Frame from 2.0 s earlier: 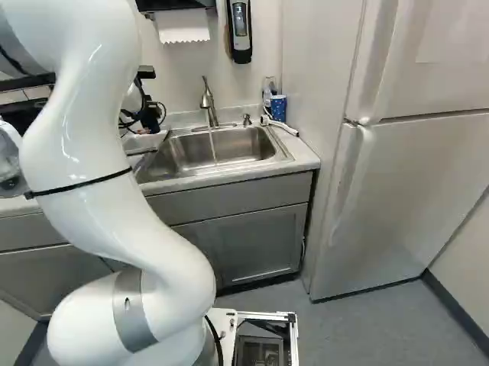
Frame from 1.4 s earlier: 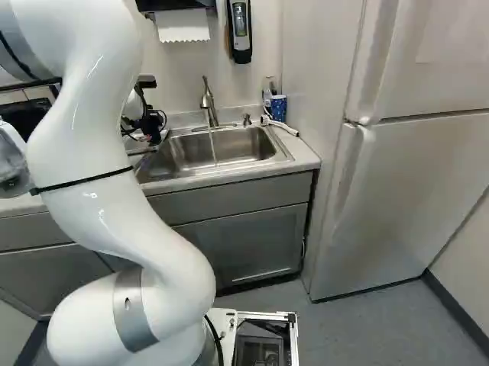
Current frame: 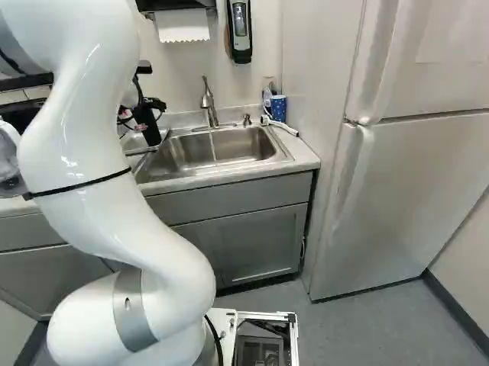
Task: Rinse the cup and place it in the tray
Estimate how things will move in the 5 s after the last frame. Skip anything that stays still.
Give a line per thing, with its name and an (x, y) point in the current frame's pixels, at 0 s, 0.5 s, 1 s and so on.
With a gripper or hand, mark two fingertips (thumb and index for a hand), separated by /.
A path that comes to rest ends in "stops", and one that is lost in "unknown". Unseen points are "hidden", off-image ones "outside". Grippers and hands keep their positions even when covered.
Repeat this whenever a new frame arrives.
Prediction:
robot gripper: (121, 113)/(163, 110) (120, 104)/(161, 102) (121, 95)/(166, 92) (128, 88)/(173, 84) (138, 84)/(183, 79) (151, 81)/(195, 77) (158, 75)/(201, 70) (164, 71)/(206, 66) (168, 71)/(209, 66) (170, 72)/(210, 68) (170, 75)/(211, 70)

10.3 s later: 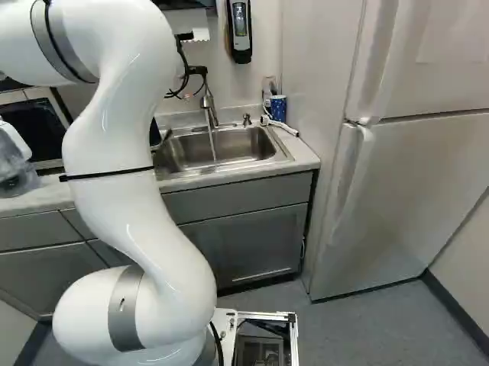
robot gripper: (167, 81)/(206, 75) (167, 83)/(206, 77) (167, 85)/(206, 79) (166, 86)/(205, 80) (161, 85)/(201, 79) (155, 85)/(196, 80) (151, 86)/(194, 82) (147, 92)/(192, 88) (148, 101)/(193, 96) (155, 109)/(199, 105) (161, 117)/(205, 113)

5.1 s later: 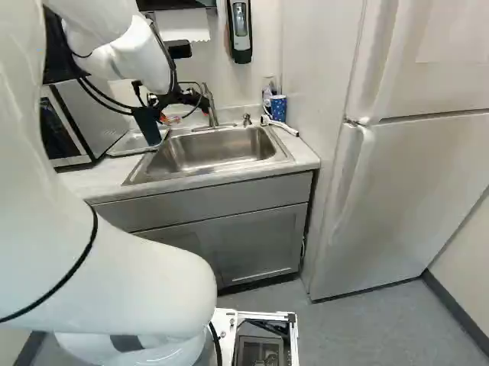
dark blue cup: (147, 126) (150, 125) (153, 123) (157, 121) (165, 118) (172, 114) (178, 112) (184, 109) stops
metal faucet handle: (206, 89) (208, 89) (210, 88) (212, 87) (216, 85) (221, 84) (225, 83) (229, 82) stops
silver game controller: hidden hidden hidden hidden hidden (486, 209) (475, 192) (462, 185) (460, 194) (478, 231) hidden
hand on the left: outside outside outside outside (487, 194)/(481, 216) (485, 177)/(468, 202) (466, 169)/(451, 185) (447, 166)/(436, 180) (441, 179)/(434, 192) (463, 218)/(456, 232) outside
hand on the right: outside outside outside outside outside (487, 239)/(468, 228) (487, 208)/(448, 208) (473, 184)/(433, 199) (456, 192)/(431, 209) (477, 245)/(460, 252) outside

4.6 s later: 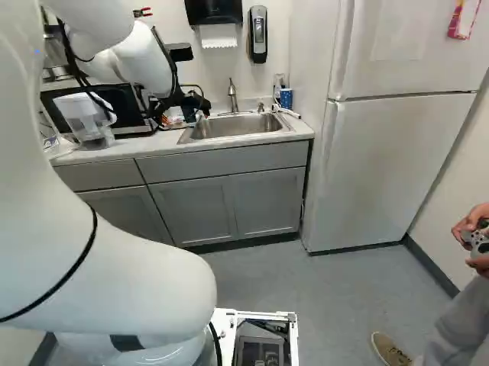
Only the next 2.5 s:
robot gripper: (164, 120)/(207, 117) (168, 126)/(212, 122) (175, 135)/(219, 131) (182, 148)/(227, 144) (189, 162)/(234, 157) (195, 172)/(239, 168)

